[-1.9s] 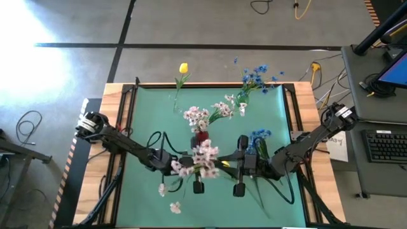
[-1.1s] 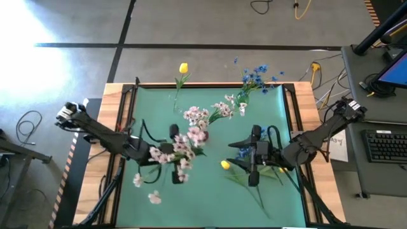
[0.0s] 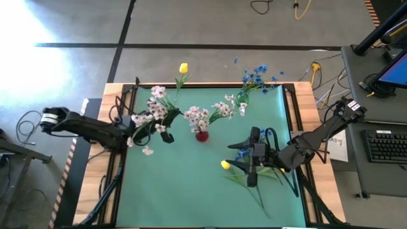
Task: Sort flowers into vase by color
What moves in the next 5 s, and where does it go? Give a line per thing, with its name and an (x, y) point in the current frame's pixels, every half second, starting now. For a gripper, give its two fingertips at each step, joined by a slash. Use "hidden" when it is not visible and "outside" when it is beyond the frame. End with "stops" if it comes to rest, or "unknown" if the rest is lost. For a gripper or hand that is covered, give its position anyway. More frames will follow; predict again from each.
pink blossom branch: (156, 118) (166, 121) (169, 122) (172, 124) (179, 126) (183, 129) (181, 129) (180, 127) (178, 126) (177, 125) (174, 125)
robot's left gripper: (180, 110)/(180, 110) (190, 116)/(190, 116) (193, 117)/(193, 117) (194, 119)/(194, 120) (194, 121)/(196, 126) (194, 124)/(199, 135) (184, 125)/(190, 138) (175, 122)/(180, 136) (166, 118)/(172, 132) (153, 115)/(159, 129) (139, 108)/(146, 122)
robot's right gripper: (226, 159)/(228, 147) (226, 159)/(228, 147) (226, 159)/(228, 147) (226, 159)/(228, 147) (226, 159)/(228, 147) (227, 159)/(228, 147) (227, 158)/(229, 147) (230, 158)/(231, 148) (237, 167)/(239, 158) (248, 165)/(251, 157) (256, 162)/(260, 155)

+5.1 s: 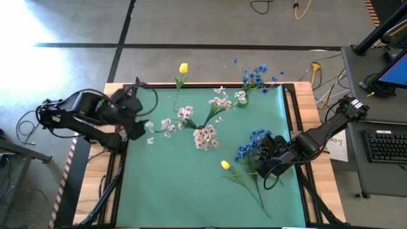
blue flower bunch: (265, 151) (265, 151) (265, 151) (265, 151) (265, 151) (264, 150) (261, 143) (260, 135) (260, 128) (262, 121) (263, 122)
blue flower bunch: (251, 167) (251, 167) (251, 167) (251, 167) (251, 167) (252, 166) (250, 163) (247, 161) (242, 163) (237, 165) (237, 165)
robot's left gripper: (141, 106)/(148, 120) (149, 107)/(157, 121) (155, 128)/(163, 143) (160, 133)/(169, 149) (159, 131)/(168, 146) stops
robot's right gripper: (255, 161)/(260, 155) (255, 160)/(264, 152) (262, 158)/(271, 150) (264, 160)/(273, 151) (263, 161)/(271, 152) (266, 156)/(268, 154) (262, 150)/(262, 150) (260, 142)/(260, 142) (252, 135)/(252, 135) (260, 128)/(260, 128) (262, 121)/(263, 121)

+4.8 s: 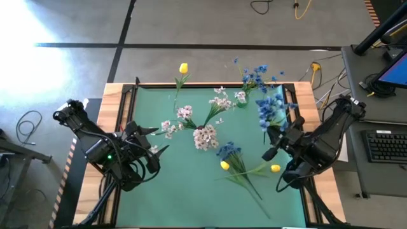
blue flower bunch: (271, 116) (255, 129) (234, 119) (241, 49) (256, 23) (259, 34) (253, 43) (248, 51) (246, 57) (246, 60) (246, 62)
robot's left gripper: (159, 130)/(168, 145) (159, 127)/(168, 142) (159, 127)/(168, 142) (158, 121)/(168, 136) (157, 116)/(169, 131) stops
robot's right gripper: (264, 122)/(264, 122) (252, 133)/(252, 133) (228, 132)/(228, 132) (238, 47)/(238, 47) (248, 31)/(248, 31) (250, 45)/(250, 45) (245, 53)/(245, 53) (242, 58)/(242, 58) (242, 63)/(242, 63) (242, 66)/(243, 66) (242, 67)/(243, 66)

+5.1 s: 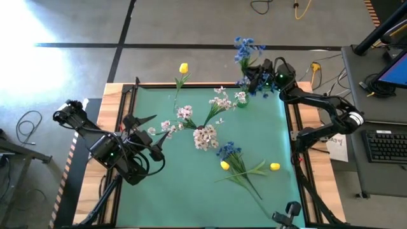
blue flower bunch: (246, 62) (244, 69) (242, 74) stops
robot's left gripper: (157, 116)/(169, 131) (157, 116)/(168, 131) (157, 116)/(168, 131) (157, 116)/(169, 131) (162, 123)/(172, 139) (177, 142)/(182, 160) (188, 162)/(190, 180) (208, 177)/(207, 195) (226, 179)/(224, 196) (243, 173)/(242, 189) (248, 163)/(249, 178)
robot's right gripper: (242, 67)/(243, 66) (244, 67)/(247, 63) (250, 70)/(252, 66) (256, 68)/(259, 64) (254, 71)/(256, 66) (246, 107)/(245, 102) (258, 159)/(256, 155) (262, 178)/(261, 172) (266, 191)/(265, 183) (265, 195)/(263, 186) (263, 193)/(261, 184)

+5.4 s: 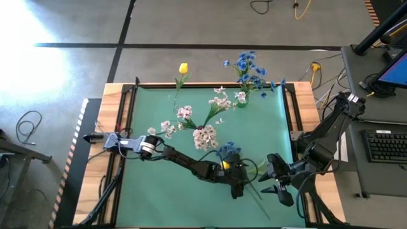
yellow tulip: (252, 170) (252, 170) (252, 170) (253, 171) (252, 173) (244, 184) (222, 185) (198, 177) (196, 181) (199, 179) (201, 175)
robot's left gripper: (248, 166)/(249, 180) (247, 163)/(250, 176) (248, 164)/(250, 176) (249, 170)/(249, 170) (249, 173)/(249, 173) (238, 180)/(238, 180) (212, 184)/(212, 184) (188, 174)/(188, 174) (188, 181)/(188, 181) (190, 177)/(190, 177) (191, 175)/(191, 175)
robot's right gripper: (262, 191)/(260, 182) (261, 190)/(259, 181) (261, 190)/(259, 181) (260, 190)/(259, 181) (259, 189)/(257, 179) (261, 187)/(258, 178) (253, 184)/(251, 173) (227, 189)/(226, 178) (207, 185)/(206, 174) (195, 185)/(195, 173) (191, 181)/(192, 167)

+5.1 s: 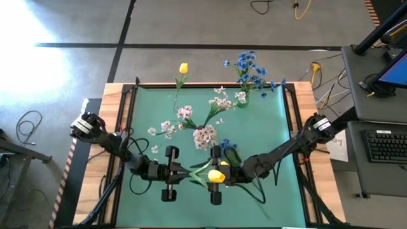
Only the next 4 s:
yellow tulip: (202, 174) (203, 172) (204, 170) (203, 171) (202, 173) (198, 173) (194, 172) (160, 147) (132, 93)
robot's left gripper: (192, 175)/(192, 175) (193, 173)/(193, 174) (195, 170)/(195, 183) (203, 169)/(203, 183) (204, 170)/(204, 176) (204, 173)/(204, 173) (201, 174)/(201, 174) (176, 148)/(176, 148) (147, 96)/(147, 96)
robot's right gripper: (191, 179)/(191, 167) (191, 174)/(191, 173) (199, 172)/(199, 172) (198, 175)/(198, 174) (198, 175)/(198, 174) (198, 176)/(198, 172) (203, 177)/(202, 165) (208, 174)/(208, 161) (208, 174)/(207, 161)

